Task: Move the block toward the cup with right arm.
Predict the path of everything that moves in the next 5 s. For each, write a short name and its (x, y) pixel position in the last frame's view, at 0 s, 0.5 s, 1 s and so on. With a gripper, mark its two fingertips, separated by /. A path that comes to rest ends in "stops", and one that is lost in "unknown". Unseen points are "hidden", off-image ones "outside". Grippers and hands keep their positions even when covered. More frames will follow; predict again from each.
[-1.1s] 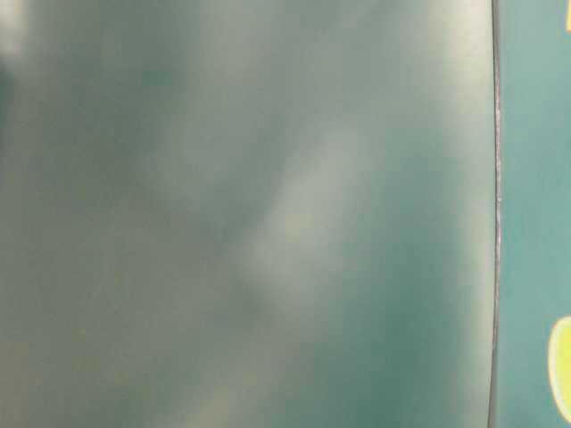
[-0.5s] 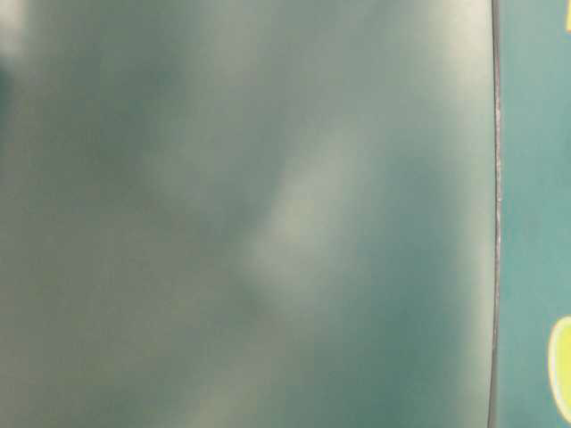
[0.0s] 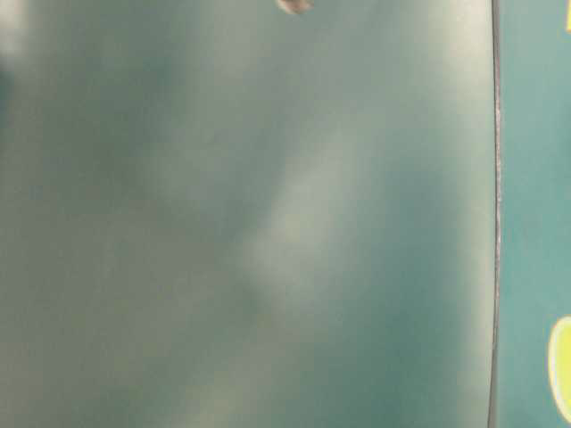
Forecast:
orange block: (569, 15) (569, 15) (569, 15) (569, 15) (569, 15) (480, 106) (351, 222) (363, 339) (361, 385) (368, 379) (368, 378)
black robot gripper: outside outside outside outside outside (485, 100)/(482, 90) (352, 217)/(350, 206) (365, 340)/(362, 323) (365, 390)/(364, 368) (370, 383)/(370, 362) (370, 383)/(370, 361)

